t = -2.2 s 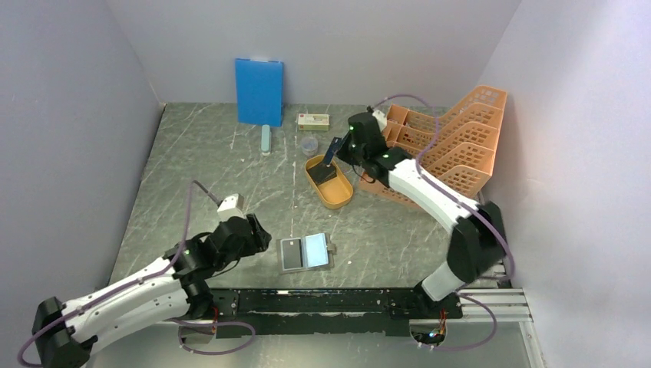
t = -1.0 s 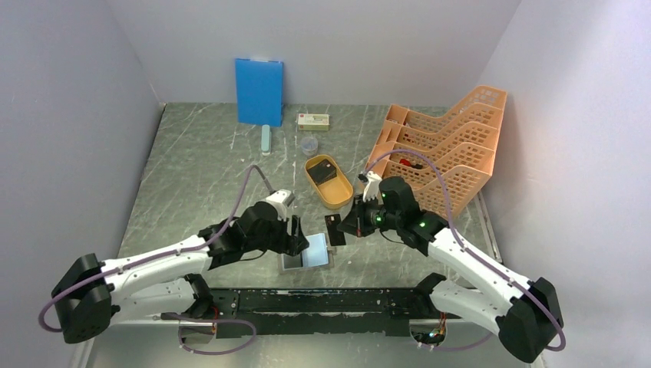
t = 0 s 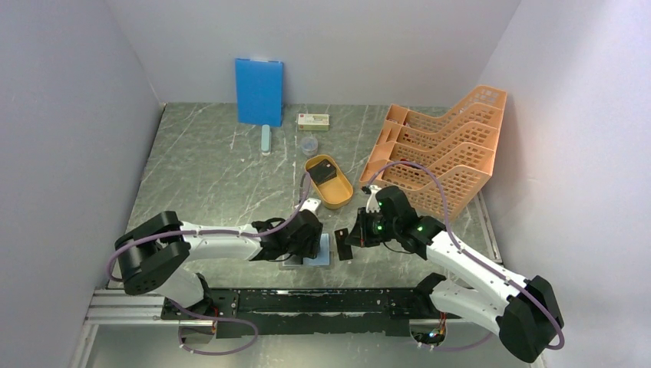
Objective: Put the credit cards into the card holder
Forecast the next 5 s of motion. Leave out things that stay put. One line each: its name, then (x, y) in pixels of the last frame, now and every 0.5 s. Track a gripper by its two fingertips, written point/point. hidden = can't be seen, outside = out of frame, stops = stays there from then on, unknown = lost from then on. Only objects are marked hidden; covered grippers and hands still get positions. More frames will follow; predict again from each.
black credit card: (344, 244) (341, 248) (339, 252) (337, 256) (335, 259) (335, 258) (336, 256) (337, 258) (337, 257) (337, 257) (332, 257)
robot's right gripper: (347, 241)/(347, 241) (341, 247)/(341, 247) (339, 251)/(339, 251) (339, 254)/(339, 254) (337, 255)/(337, 255) (337, 254)/(337, 254) (339, 252)/(339, 252) (339, 255)/(339, 255) (339, 256)/(339, 256) (340, 254)/(341, 254) (335, 254)/(335, 254)

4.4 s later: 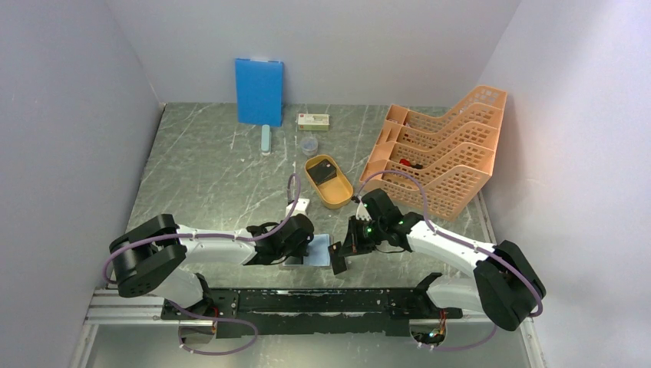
black credit card: (338, 257) (333, 257) (328, 257) (328, 254) (341, 244) (335, 248) (328, 255) (328, 255) (333, 249) (337, 247) (333, 253)
grey card holder with light blue sleeves: (307, 250) (303, 251) (299, 252) (298, 253) (297, 254) (297, 254) (297, 254) (296, 255) stops
robot's right gripper: (340, 254)/(341, 254) (336, 254)/(336, 254) (330, 253)/(330, 253) (332, 248)/(332, 248) (346, 238)/(346, 238) (334, 251)/(334, 251) (328, 254)/(328, 254) (328, 251)/(328, 251) (336, 242)/(336, 242) (341, 242)/(341, 242) (337, 249)/(337, 249)

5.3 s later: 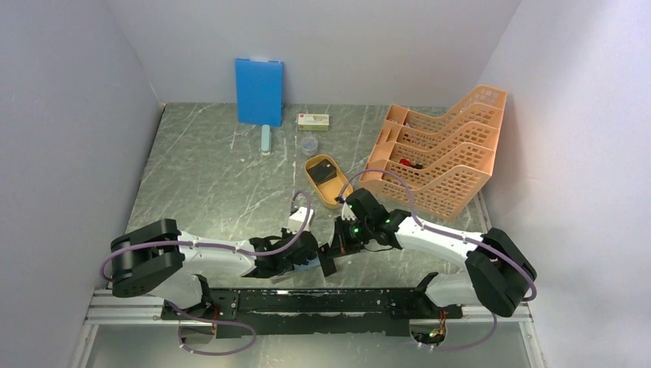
black credit card: (327, 260) (323, 261) (319, 262) (316, 262) (311, 264) (306, 265) (304, 266) (316, 264) (312, 260) (311, 254) (320, 253)
robot's left gripper: (305, 248)/(305, 248) (304, 249)/(304, 249) (302, 250)/(302, 250) (285, 253)/(296, 256) (282, 248)/(296, 251) (284, 250)/(286, 250) (274, 255)/(274, 255) (285, 252)/(285, 252) (286, 251)/(287, 252) (290, 250)/(291, 250) (302, 250)/(305, 251)
robot's right gripper: (329, 256)/(329, 256) (327, 258)/(327, 258) (322, 260)/(322, 260) (317, 258)/(317, 258) (309, 260)/(309, 260) (303, 263)/(303, 263) (307, 261)/(307, 261) (322, 259)/(322, 259) (314, 255)/(314, 255) (313, 250)/(313, 250) (325, 248)/(325, 248)

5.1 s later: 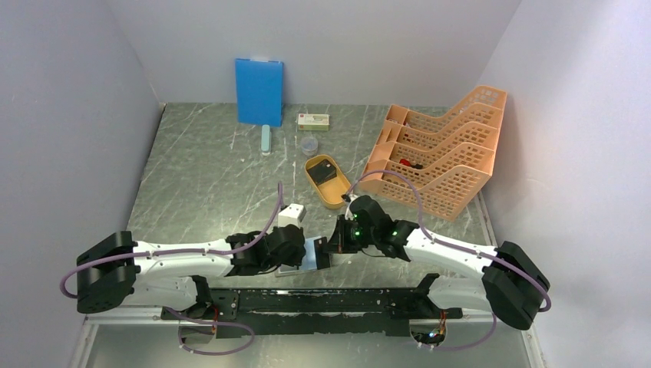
black credit card: (322, 253) (324, 271) (316, 277) (312, 280) (313, 278) (313, 277) (313, 277) (315, 275) (315, 273) (315, 272) (312, 268)
robot's left gripper: (302, 250)/(305, 251) (302, 252)/(305, 252) (302, 252)/(305, 253) (302, 252)/(305, 253) (300, 249)/(307, 251) (297, 241)/(305, 242) (296, 240)/(303, 242) (296, 243)/(300, 244) (296, 242)/(302, 243) (297, 237)/(304, 239) (294, 236)/(301, 237)
robot's right gripper: (325, 249)/(325, 249) (327, 266)/(327, 266) (318, 282)/(318, 282) (314, 275)/(314, 275) (315, 272)/(315, 272) (315, 272)/(315, 272) (315, 272)/(316, 272) (316, 271)/(316, 271) stops

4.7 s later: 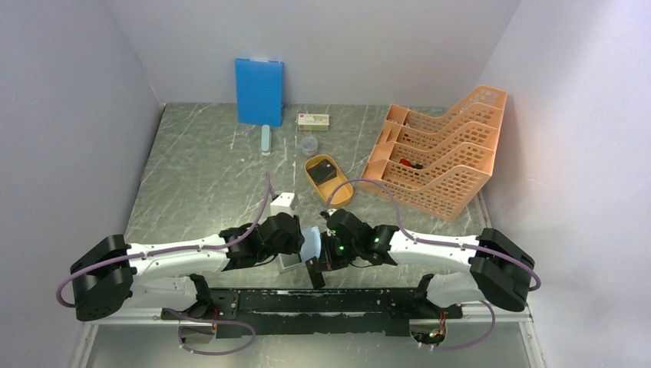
black credit card: (315, 272) (310, 266) (304, 258) (306, 243) (305, 245) stops
robot's left gripper: (297, 237)/(304, 239) (290, 237)/(298, 238) (279, 240)/(285, 240) (267, 249)/(271, 248) stops
robot's right gripper: (318, 269)/(318, 269) (312, 262)/(312, 262) (307, 253)/(307, 253) (310, 236)/(310, 236) (309, 241)/(309, 241) stops

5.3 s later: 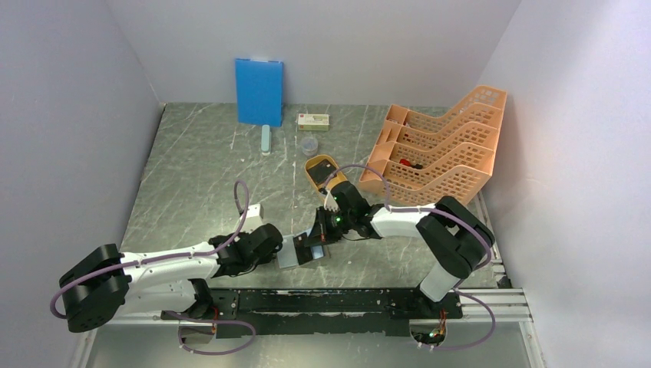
black credit card: (303, 248) (302, 248) (300, 248) (299, 250) (298, 253) (291, 255) (289, 255) stops
robot's left gripper: (270, 250)/(270, 250) (270, 250)/(271, 250) (271, 250)/(271, 250) (271, 250)/(272, 250) (273, 250)/(273, 250) (273, 250)/(273, 250) (269, 253)/(269, 253) (269, 247)/(270, 247) (298, 249)/(301, 249) (295, 250)/(295, 250) (294, 250)/(295, 250)
robot's right gripper: (306, 244)/(306, 244) (305, 243)/(305, 243) (303, 243)/(303, 243) (298, 248)/(299, 248) (293, 248)/(301, 249) (287, 252)/(296, 253) (286, 251)/(301, 249) (322, 236)/(336, 233) (325, 244)/(342, 241) (322, 252)/(340, 247) (312, 252)/(330, 244)

